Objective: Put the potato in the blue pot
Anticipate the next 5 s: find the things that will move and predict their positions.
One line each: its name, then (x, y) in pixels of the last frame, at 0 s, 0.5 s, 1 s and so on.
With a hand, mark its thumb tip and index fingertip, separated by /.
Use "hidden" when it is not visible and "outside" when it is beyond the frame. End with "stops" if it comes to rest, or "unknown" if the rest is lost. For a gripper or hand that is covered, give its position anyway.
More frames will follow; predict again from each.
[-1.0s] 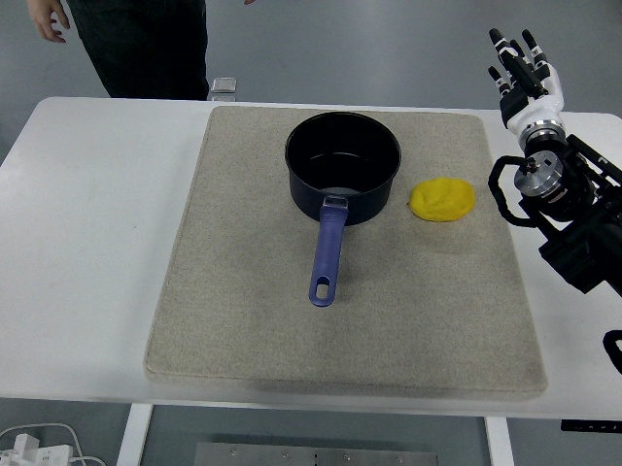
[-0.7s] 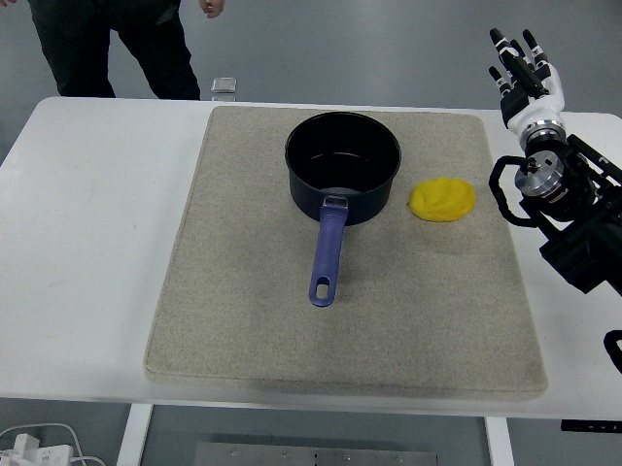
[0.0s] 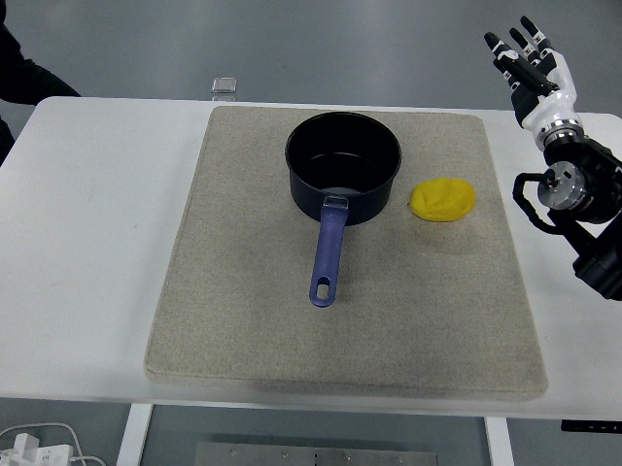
yellow potato: (442, 199) (442, 199) (442, 199) (442, 199) (442, 199) (442, 199) (442, 197) (442, 196) (442, 191) (443, 157) (401, 114)
black and white robot hand: (488, 36)/(524, 18) (438, 135)/(454, 72) (414, 225)/(403, 155) (425, 226)/(410, 158) (430, 224)/(417, 157) (433, 224)/(422, 159) (436, 221)/(425, 160) (437, 219)/(426, 166) (438, 212)/(428, 169) (438, 179)/(428, 135) (398, 138)/(385, 91)

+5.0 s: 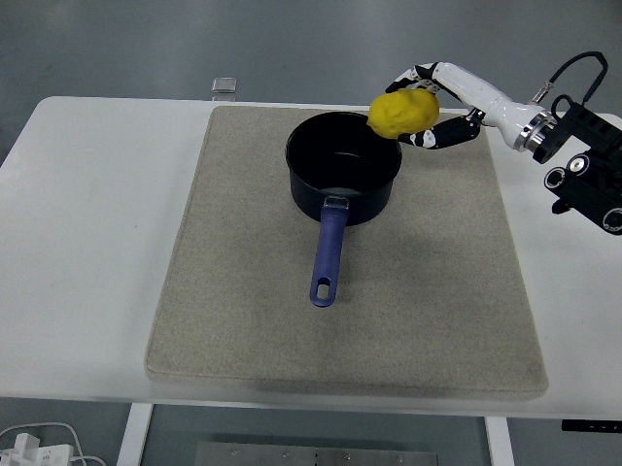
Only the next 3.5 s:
yellow potato: (403, 114) (359, 119) (342, 133) (338, 139) (340, 150) (328, 169) stops
black and white robot hand: (399, 138)/(387, 90) (356, 144)/(343, 97) (339, 156)/(328, 109) (335, 162)/(327, 114) (336, 162)/(328, 100) (342, 160)/(333, 87) (404, 49)/(434, 2) (484, 1)/(521, 0)

